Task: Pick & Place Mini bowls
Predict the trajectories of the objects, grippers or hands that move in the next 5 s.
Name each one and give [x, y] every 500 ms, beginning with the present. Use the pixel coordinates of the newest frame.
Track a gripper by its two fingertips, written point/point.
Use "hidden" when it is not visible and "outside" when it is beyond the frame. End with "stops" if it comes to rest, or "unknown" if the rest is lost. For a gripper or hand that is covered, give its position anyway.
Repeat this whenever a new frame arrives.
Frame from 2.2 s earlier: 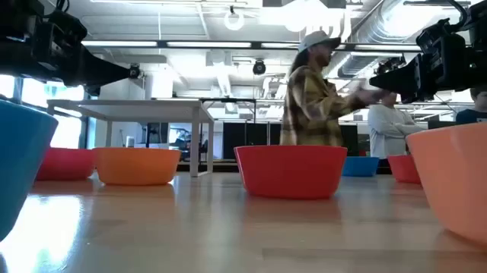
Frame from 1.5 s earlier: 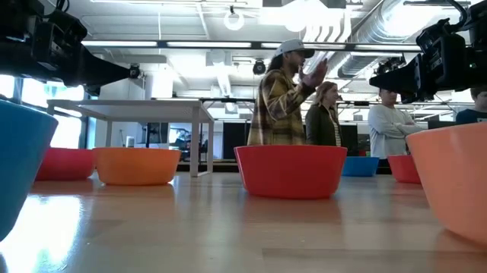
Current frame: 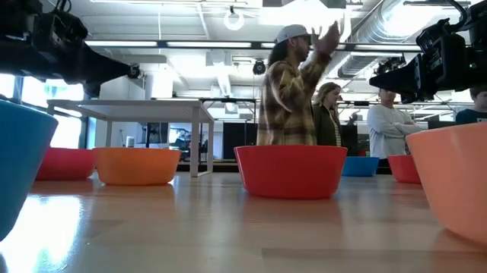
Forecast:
orange bowl: [137, 166] [137, 166] [137, 166] [137, 166] [137, 166] [137, 166] [137, 151] [138, 112] [138, 73] [143, 76] [149, 89]
robot's left gripper: [128, 73]/[128, 73] [122, 74]/[122, 74] [126, 87]/[126, 87] [117, 101]/[114, 95] [121, 137]/[122, 130] [130, 156]/[134, 154] [131, 167]/[132, 167] [158, 92]/[158, 92] [128, 67]/[128, 67] [122, 84]/[122, 84] [133, 101]/[133, 101]

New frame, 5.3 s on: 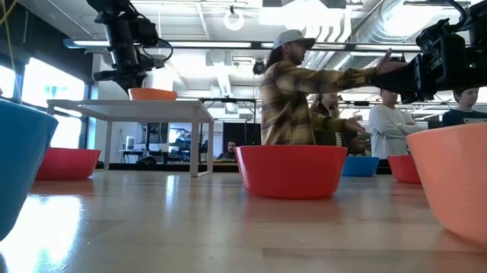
robot's left gripper: [137, 102]/[137, 102] [133, 102]/[137, 102] [126, 103]/[131, 103] [122, 103]/[129, 103] [128, 67]/[137, 65] [149, 40]/[150, 39] [168, 61]/[168, 61] [118, 52]/[118, 52] outside outside outside

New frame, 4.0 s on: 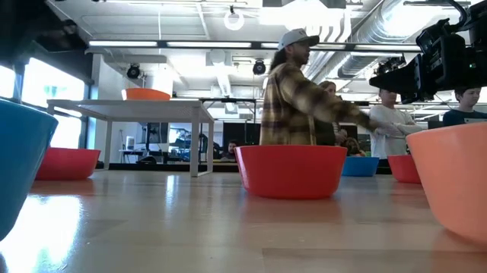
red bowl: hidden hidden hidden hidden hidden [119, 158] [124, 161] [130, 165] stops
robot's left gripper: outside outside outside outside [76, 120]/[76, 120] [114, 146]/[114, 146] [118, 151]/[119, 152] [138, 125]/[137, 124] [106, 112]/[106, 112] [97, 127]/[90, 127] [94, 153]/[85, 157]

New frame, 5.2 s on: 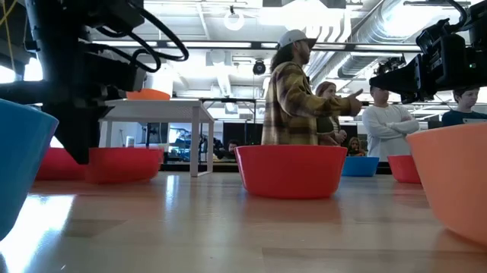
red bowl: [122, 165] [127, 108] [127, 64] [114, 57] [96, 73] [88, 81] [82, 87] [91, 92] [97, 94] [101, 96] [101, 94]
robot's left gripper: [91, 161]/[84, 164] [110, 118]/[110, 118] [135, 41]/[135, 41] [130, 49]/[130, 49] [103, 67]/[103, 67] [91, 79]/[91, 79] [93, 85]/[93, 85] [104, 90]/[104, 90] [105, 91]/[105, 91] [112, 94]/[112, 94] [111, 93]/[112, 93]

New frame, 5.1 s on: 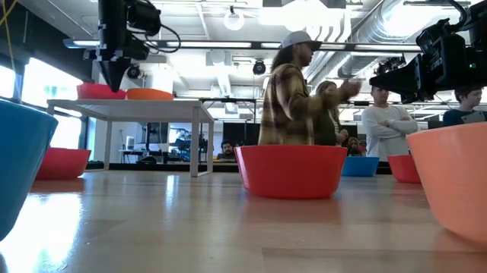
robot's left gripper: [114, 90]/[115, 90] [107, 86]/[110, 86] [99, 75]/[102, 75] [91, 80]/[91, 80] [81, 84]/[81, 84] [88, 86]/[88, 86] [98, 67]/[98, 67] [157, 44]/[157, 44] [188, 36]/[188, 36] [193, 34]/[193, 34] [188, 37]/[188, 37]
robot's right gripper: [371, 82]/[371, 82] [371, 82]/[371, 82] [371, 82]/[371, 82] [371, 82]/[371, 82] [371, 82]/[371, 82] [371, 82]/[371, 82] [371, 82]/[371, 82] [371, 82]/[371, 82] [371, 82]/[371, 82] [371, 75]/[371, 75] [376, 33]/[376, 33]

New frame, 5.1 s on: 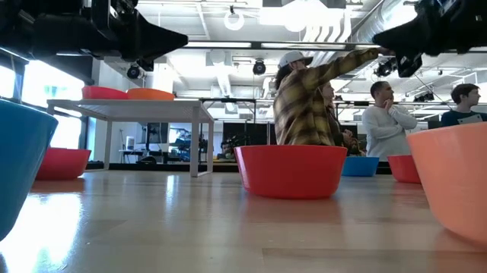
blue bowl: hidden hidden hidden hidden hidden hidden [392, 53] [278, 105] [250, 107] [231, 108] [225, 105]
robot's left gripper: [188, 38]/[188, 38] [188, 43]/[188, 43] [187, 49]/[187, 49] [186, 55]/[186, 55] [186, 56]/[186, 56] [186, 56]/[186, 56] [185, 55]/[185, 55] [193, 65]/[193, 64] [201, 64]/[195, 64] [211, 89]/[204, 93] [200, 102]/[199, 103]
robot's right gripper: [373, 37]/[373, 37] [383, 53]/[383, 54] outside outside outside outside [384, 84]/[384, 84] [285, 113]/[285, 114] [252, 119]/[252, 119] [243, 115]/[243, 115] [238, 110]/[238, 111]

